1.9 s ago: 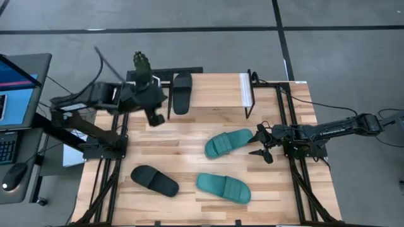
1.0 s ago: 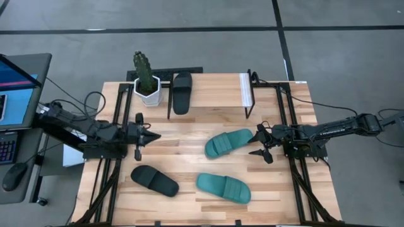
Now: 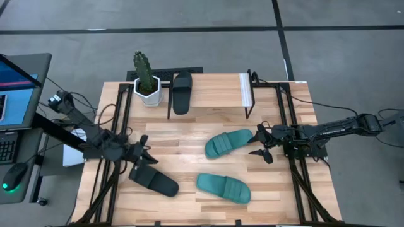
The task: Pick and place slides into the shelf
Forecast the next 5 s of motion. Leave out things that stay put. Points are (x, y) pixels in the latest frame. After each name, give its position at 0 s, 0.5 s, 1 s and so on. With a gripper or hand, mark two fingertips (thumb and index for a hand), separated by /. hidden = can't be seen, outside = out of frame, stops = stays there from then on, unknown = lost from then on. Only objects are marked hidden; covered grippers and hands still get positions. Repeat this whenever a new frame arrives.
black slide sandal: (155, 181) (155, 181) (155, 181) (158, 177) (165, 170) (168, 165) stops
robot's left gripper: (158, 163)/(158, 163) (150, 185)/(150, 185) (146, 196)/(146, 196) (145, 182)/(145, 182) (155, 170)/(155, 170) (160, 161)/(160, 161) (155, 157)/(155, 157) (160, 164)/(160, 164) (164, 163)/(164, 163) (168, 168)/(168, 170) (172, 178)/(173, 186)

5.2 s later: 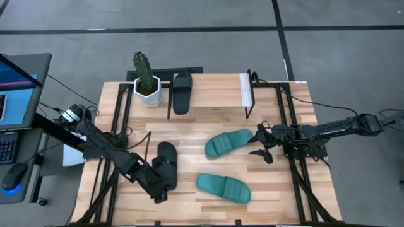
black slide sandal: (167, 166) (167, 166) (167, 166) (167, 166) (166, 166) (164, 167) (174, 168) (186, 169) (194, 159) (206, 139) (209, 112)
robot's left gripper: (174, 179)/(174, 187) (170, 184)/(171, 192) (170, 180)/(172, 188) (172, 183)/(173, 185) (175, 186)/(175, 186) (176, 187)/(176, 187) (184, 185)/(184, 185) (189, 191)/(189, 191) (197, 183)/(197, 183) (206, 164)/(206, 164) (208, 137)/(208, 137)

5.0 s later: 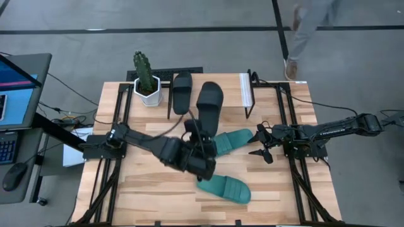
black slide sandal: (209, 110) (208, 94) (202, 82) (202, 82) (202, 81) (205, 81) (205, 83) (201, 81) (196, 79) stops
passerby's hand: outside (336, 67)/(327, 69) (351, 89)/(346, 85) outside outside outside outside outside outside outside outside
robot's left gripper: (208, 135)/(208, 135) (206, 116)/(206, 116) (203, 101)/(203, 101) (203, 101)/(203, 101) (200, 101)/(200, 101) (203, 102)/(203, 102) (203, 103)/(203, 103) (201, 103)/(201, 103) (197, 102)/(197, 102) (187, 102)/(187, 102) (195, 100)/(195, 100)

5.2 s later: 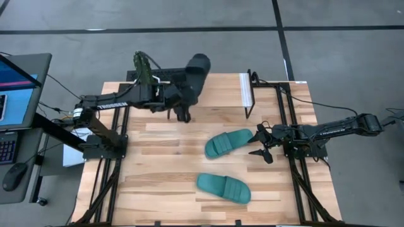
black slide sandal: (194, 78) (195, 77) (199, 79) (202, 81) (201, 84) (200, 87) stops
robot's left gripper: (193, 95)/(193, 95) (193, 94)/(193, 94) (201, 98)/(201, 98) (203, 100)/(203, 100) (203, 102)/(203, 102) (199, 105)/(199, 105) (198, 107)/(198, 107) (197, 105)/(198, 109) (197, 103)/(197, 112) stops

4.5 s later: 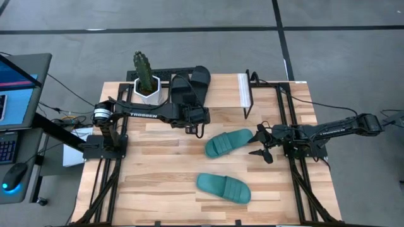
robot's left gripper: (196, 106)/(196, 115) (196, 105)/(196, 114) (196, 105)/(197, 114) (196, 106)/(197, 115) (196, 105)/(197, 114) (196, 106)/(197, 115) (196, 106)/(197, 115) (195, 101)/(197, 110) (197, 105)/(197, 119) (195, 101)/(196, 115) (183, 119)/(184, 133)

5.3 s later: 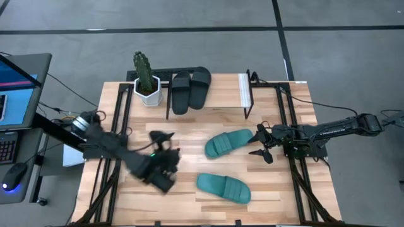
robot's left gripper: (174, 132)/(180, 146) (163, 145)/(172, 160) (162, 139)/(171, 154) (159, 140)/(162, 156) (167, 160)/(157, 176) (166, 107)/(160, 125) (177, 87)/(176, 107) (186, 88)/(185, 107) (189, 83)/(191, 100) (184, 80)/(184, 81) (170, 82)/(170, 82)

